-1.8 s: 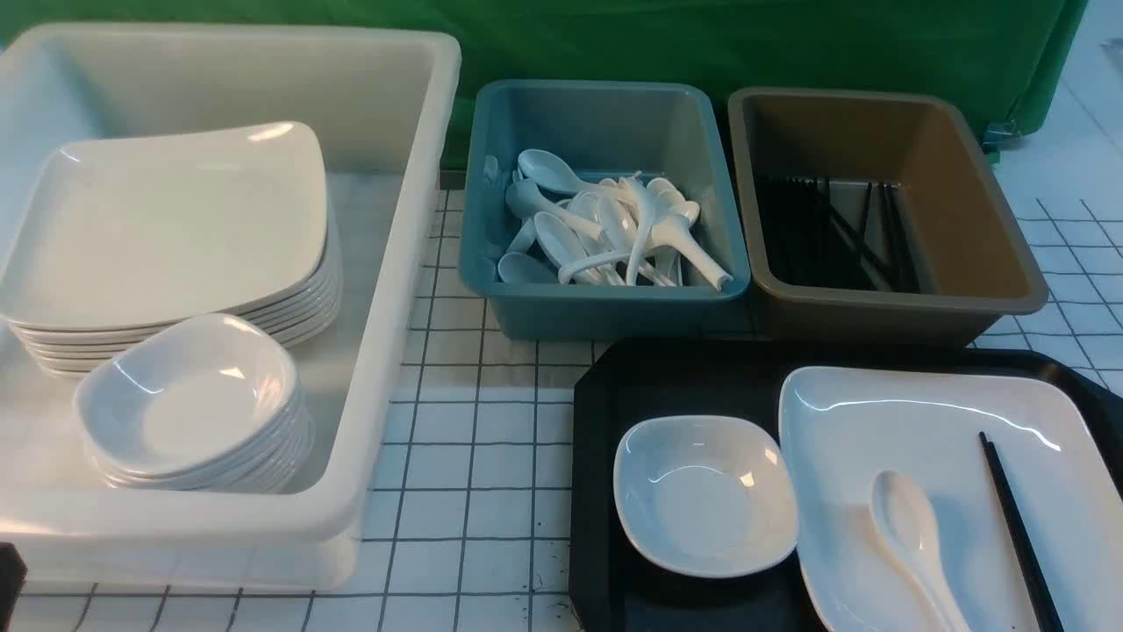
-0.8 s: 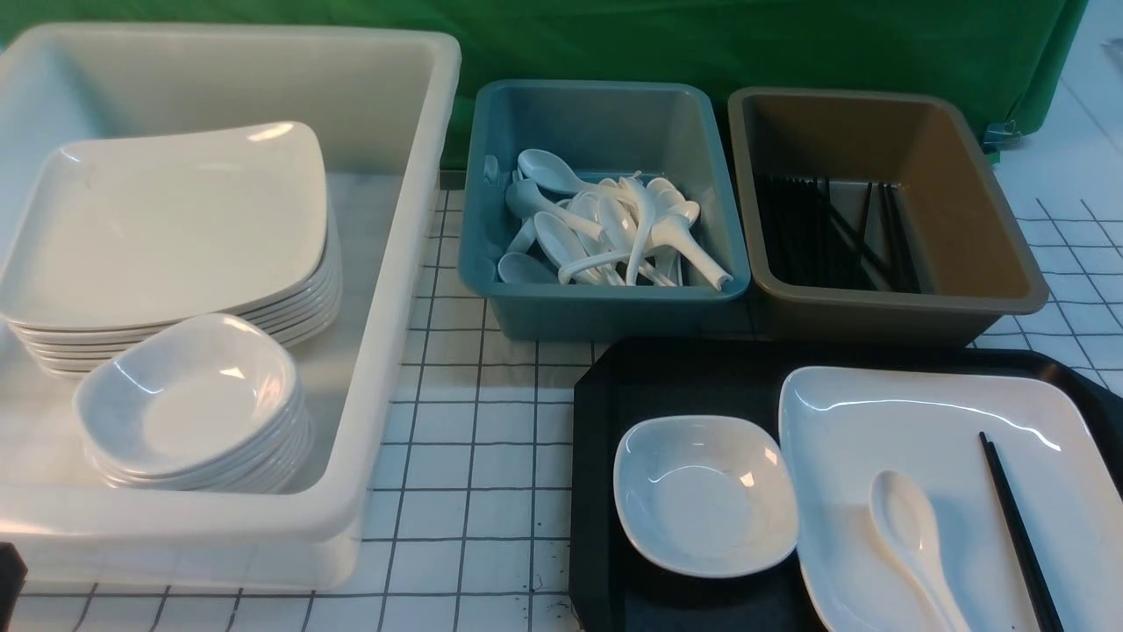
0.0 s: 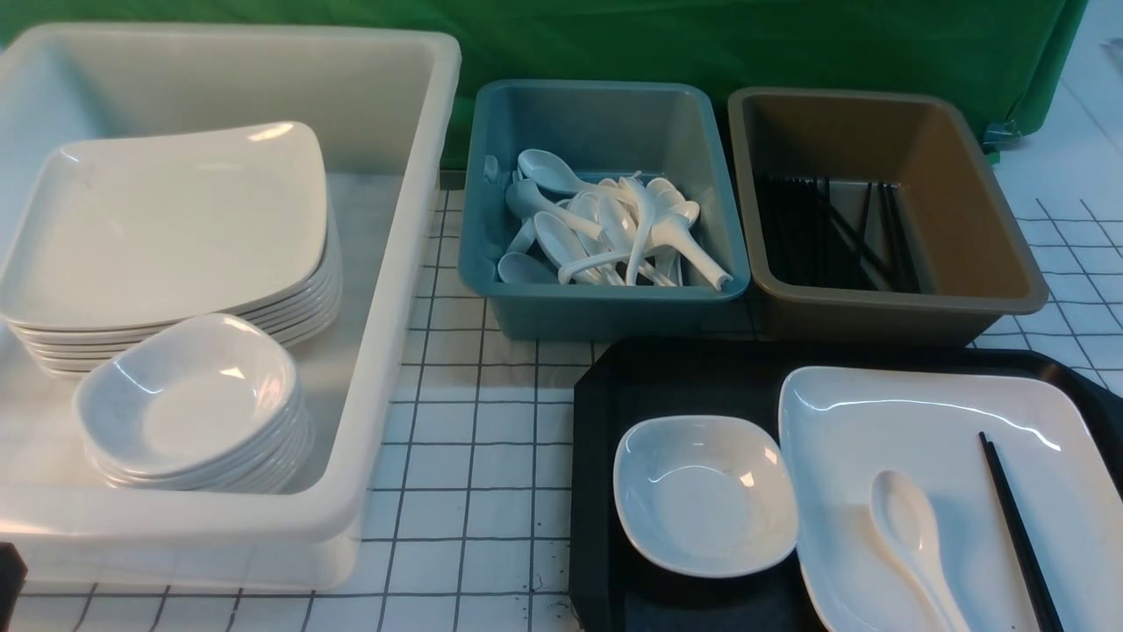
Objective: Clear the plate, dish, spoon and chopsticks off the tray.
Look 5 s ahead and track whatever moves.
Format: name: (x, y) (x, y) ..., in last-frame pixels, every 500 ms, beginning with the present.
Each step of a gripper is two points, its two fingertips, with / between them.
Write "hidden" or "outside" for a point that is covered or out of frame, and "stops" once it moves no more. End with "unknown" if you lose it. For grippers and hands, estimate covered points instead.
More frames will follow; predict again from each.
black chopsticks: (1023, 541) (1023, 541) (1023, 541) (1023, 541) (1023, 541) (1045, 451) (1072, 338) (997, 290) (897, 258) (837, 239) (837, 239)
robot's right gripper: outside outside outside (1064, 594)/(1098, 595) (1014, 610)/(1074, 608) (1023, 622)/(1056, 620) (1072, 497)/(1098, 494) (1009, 120)/(1033, 122) (916, 198)/(954, 202) (986, 335)/(991, 336) (933, 630)/(981, 611)

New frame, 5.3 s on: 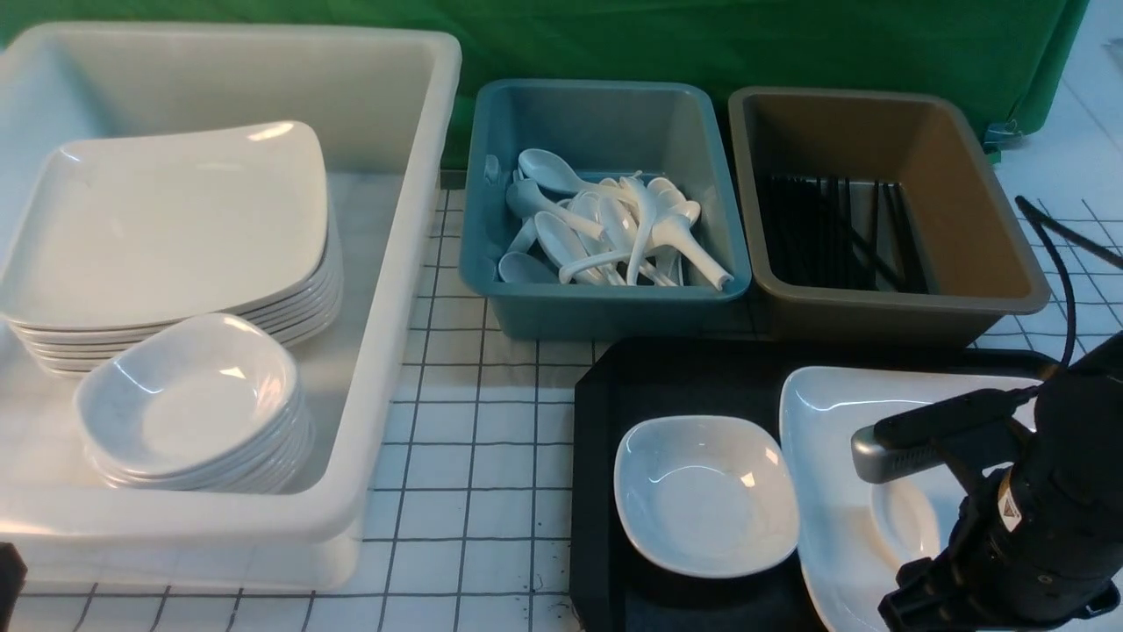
white soup spoon: (918, 551) (914, 558) (890, 440) (742, 119) (638, 143) (619, 226) stops
robot's left gripper: (2, 556)/(4, 556) (2, 556)/(4, 556) (2, 556)/(4, 556) (2, 556)/(4, 556) (2, 556)/(4, 556) (2, 556)/(4, 556) (2, 556)/(4, 556) outside outside outside (7, 315)/(9, 314)
robot's right gripper: outside/(1006, 608) outside/(967, 616) (905, 522)/(932, 515) (709, 125)/(733, 125) (615, 171)/(658, 171) (736, 204)/(740, 202) (989, 332)/(993, 328) outside outside outside outside

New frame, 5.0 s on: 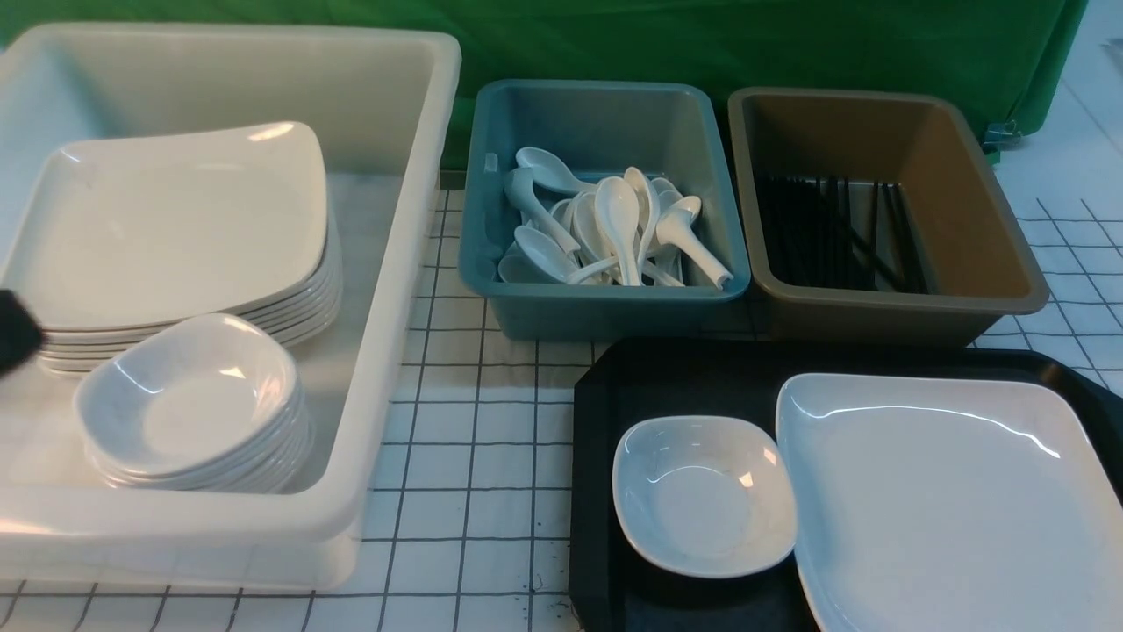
small white dish: (705, 495) (705, 495) (705, 495) (705, 495) (707, 499) (708, 506) (710, 488) (717, 415) (559, 264) (298, 221) (181, 336)
robot's left gripper: (7, 315)/(9, 314) (515, 359)/(517, 358) (678, 486)/(705, 498) (648, 429)/(695, 459) (627, 416)/(665, 451) (652, 447)/(675, 468) (661, 407)/(667, 412) (694, 376)/(697, 377) (547, 85)/(551, 86) (85, 193)/(89, 192) (87, 351)/(90, 348)

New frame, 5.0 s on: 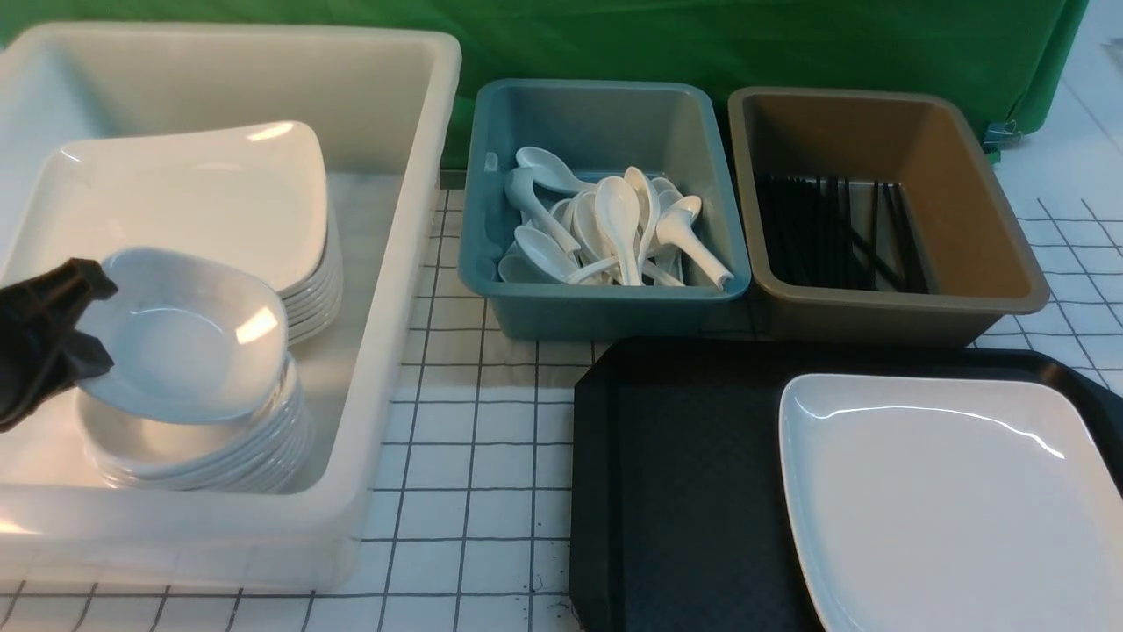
small white dish: (181, 335) (178, 352) (184, 385) stops
white square plate: (958, 518) (958, 518) (958, 518) (958, 518) (958, 518) (958, 518) (958, 518) (958, 518) (958, 518) (970, 513) (984, 508)
robot's left gripper: (88, 349)/(91, 347) (84, 368)/(95, 358) (42, 412)/(104, 374) (18, 348)/(47, 337) (297, 375)/(297, 374) outside outside outside (794, 599)/(870, 597) (831, 607)/(906, 596) (858, 581)/(934, 570)

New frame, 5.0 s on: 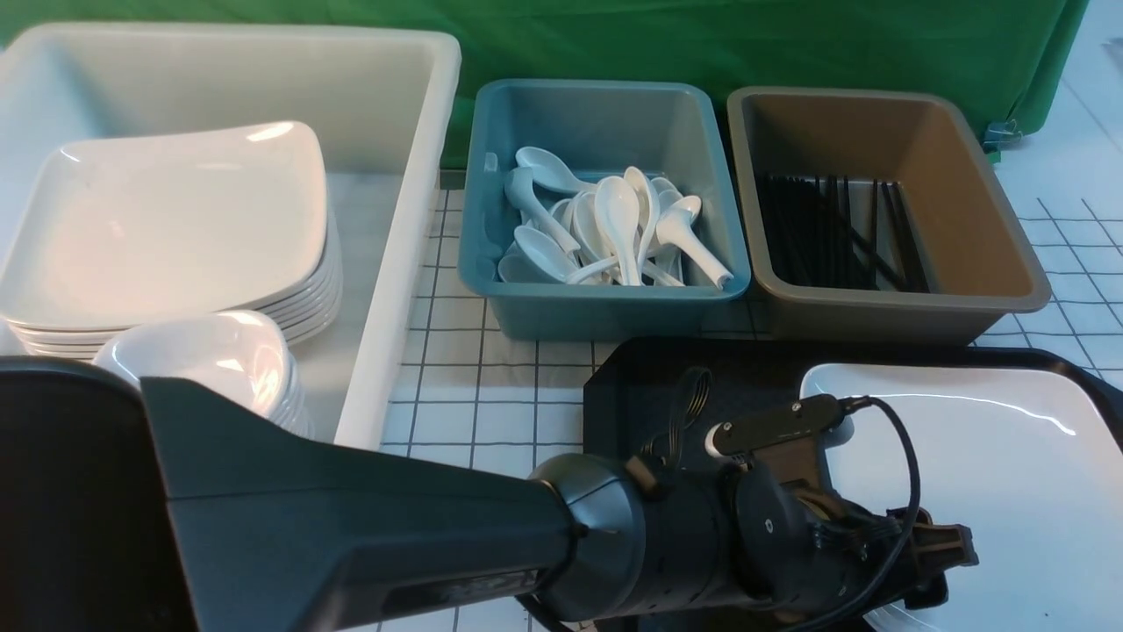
white square plate: (984, 507) (1013, 498) (1070, 478) (1046, 378) (988, 240) (676, 86) (344, 61) (184, 99) (130, 156) (151, 188) (160, 212)
black tray: (881, 507) (890, 508) (904, 509) stops
robot's left gripper: (857, 580)/(933, 569) (882, 573)/(899, 570) (934, 525)/(938, 525) (909, 399)/(913, 398) (823, 200)/(827, 199) outside (139, 2)/outside outside outside outside outside/(8, 268)

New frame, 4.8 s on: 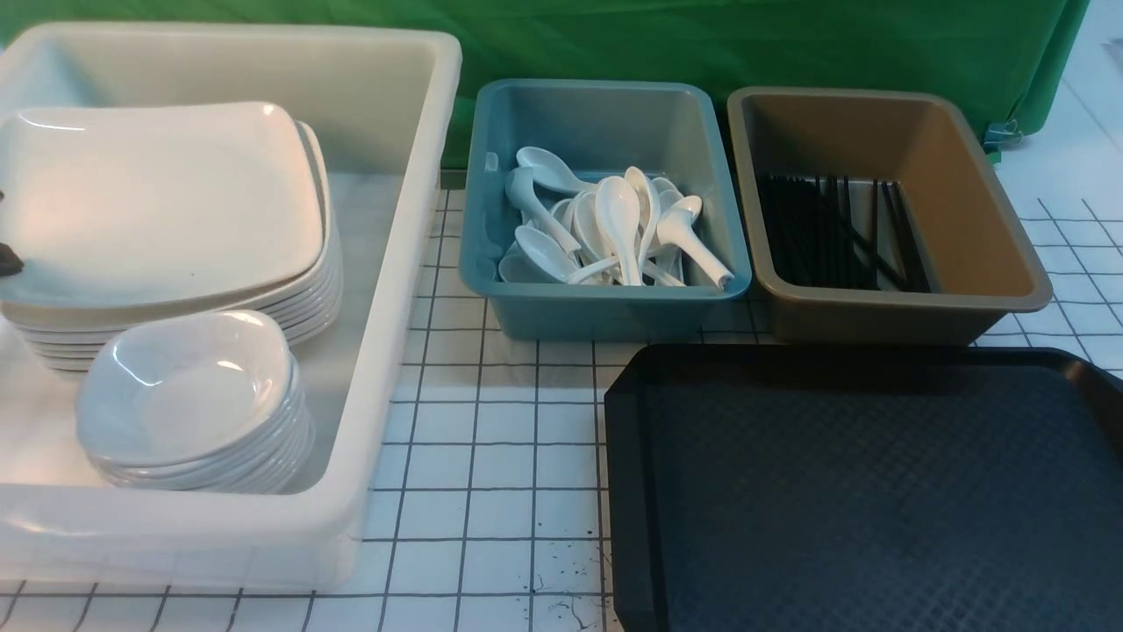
white square plate: (153, 205) (172, 221) stops
robot's left gripper: outside/(4, 259) outside/(32, 274) (93, 225)/(98, 221) (343, 265)/(343, 264) (365, 251)/(365, 251) (357, 256)/(357, 256) (365, 251)/(365, 251) (364, 250)/(365, 250) (365, 250)/(366, 250) (362, 247)/(363, 246) (233, 174)/(235, 174)

